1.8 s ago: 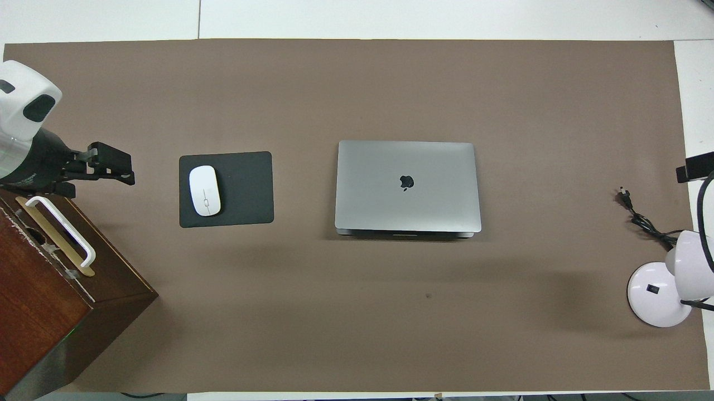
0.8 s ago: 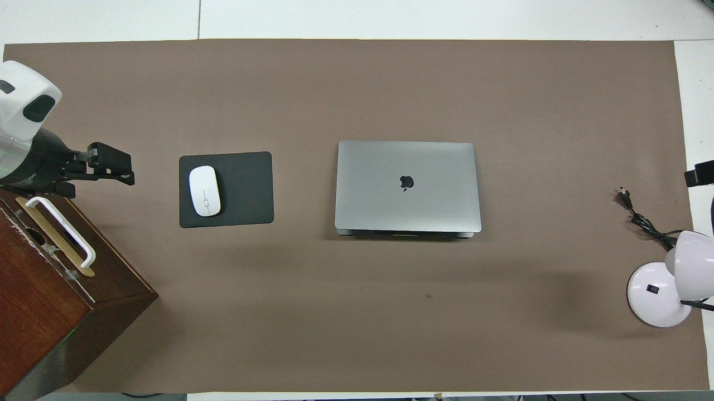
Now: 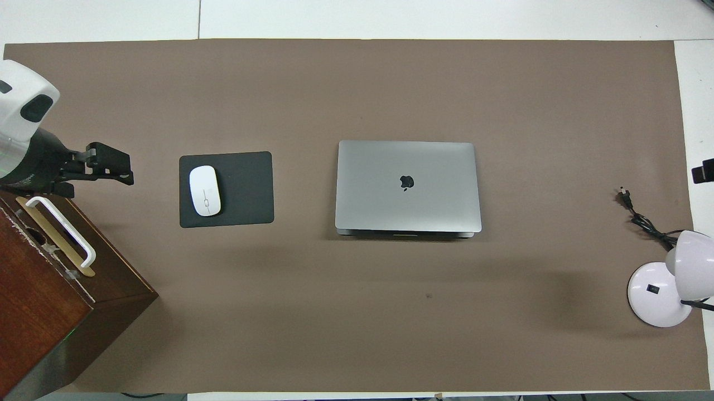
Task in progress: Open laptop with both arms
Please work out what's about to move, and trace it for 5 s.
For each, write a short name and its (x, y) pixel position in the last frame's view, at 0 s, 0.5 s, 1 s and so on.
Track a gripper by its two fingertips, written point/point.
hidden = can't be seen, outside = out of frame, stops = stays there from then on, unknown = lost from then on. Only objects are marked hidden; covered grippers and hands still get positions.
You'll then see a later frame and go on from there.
robot's left gripper: (127, 178)/(72, 191) (133, 178)/(76, 191) (131, 181)/(86, 192) (141, 198)/(141, 198) (198, 206)/(198, 207) (233, 214)/(233, 215) (254, 207)/(254, 207) (289, 206)/(290, 206) (304, 214)/(304, 215) (329, 226)/(329, 226) (335, 227)/(335, 227)
robot's right gripper: outside/(699, 174) outside/(700, 164) outside/(662, 143) (607, 162)/(563, 152) (549, 181)/(514, 156) (509, 182)/(484, 148) (463, 194)/(444, 157) (433, 215)/(417, 178) (414, 230)/(399, 195) (416, 234)/(401, 198) (416, 237)/(402, 202)

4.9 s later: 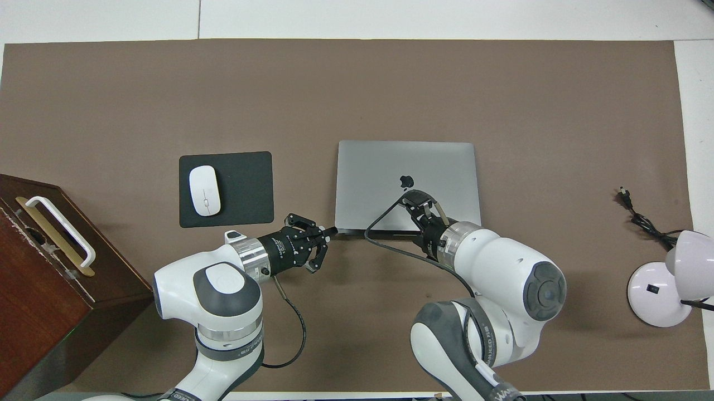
silver laptop: (407, 189) (407, 189) (407, 189) (407, 189) (407, 189) (408, 189) (409, 189) (411, 188) (411, 187) (412, 179) (412, 173)
robot's left gripper: (334, 228)/(334, 228) (342, 227)/(342, 228) (346, 225)/(346, 226) (347, 221)/(347, 222) stops
robot's right gripper: (416, 236)/(402, 201) (416, 238)/(403, 202) (416, 240)/(404, 204) (416, 239)/(403, 203) (418, 232)/(406, 197) (418, 228)/(406, 193) (412, 207)/(402, 172) (417, 172)/(410, 133) (422, 151)/(416, 109) (430, 127)/(428, 82) (442, 112)/(443, 67)

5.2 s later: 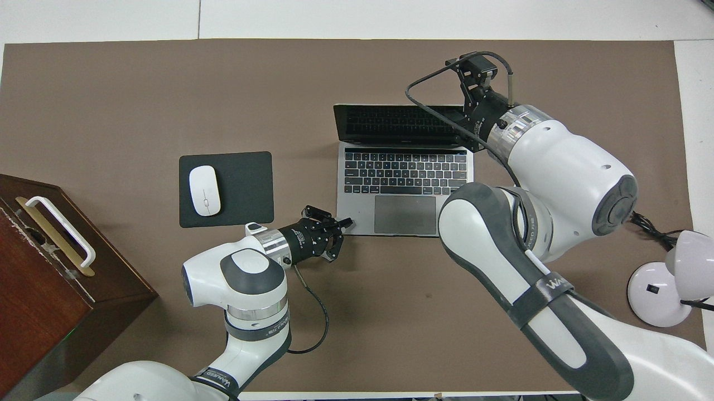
robot's left gripper: (349, 219)/(349, 219) (349, 219)/(349, 219) (349, 219)/(349, 219) (348, 215)/(348, 215) (338, 190)/(338, 190) (316, 153)/(317, 154) (285, 121)/(285, 121) (255, 114)/(255, 114) (219, 131)/(219, 131) (191, 123)/(167, 143) (180, 132)/(138, 161)
robot's right gripper: (448, 109)/(450, 63) (451, 100)/(454, 52) (454, 88)/(453, 36) (513, 97)/(502, 46) (571, 125)/(535, 93) (630, 158)/(576, 145) (679, 157)/(615, 150) outside/(648, 148) (713, 169)/(646, 163) (711, 170)/(647, 160) outside/(656, 154)

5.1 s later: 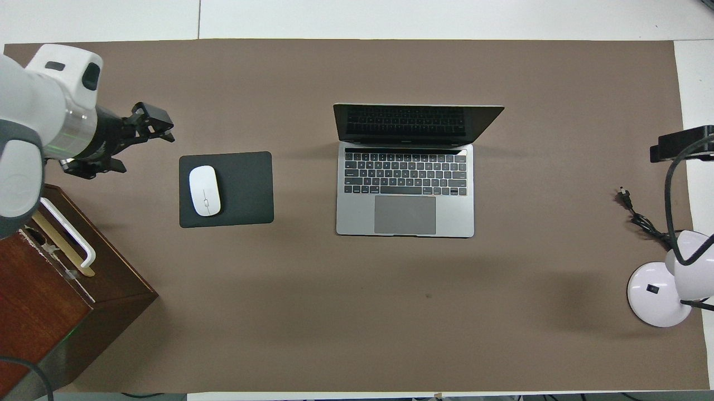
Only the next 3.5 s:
robot's left gripper: (167, 136)/(123, 165) (137, 163)/(85, 189) (139, 170)/(86, 195) (136, 170)/(82, 191) (128, 176)/(71, 193) (123, 166)/(67, 184) stops
robot's right gripper: outside/(657, 153) outside/(656, 151) outside/(659, 149) outside/(652, 149) (709, 165)/(645, 164) (704, 172)/(640, 171) stops

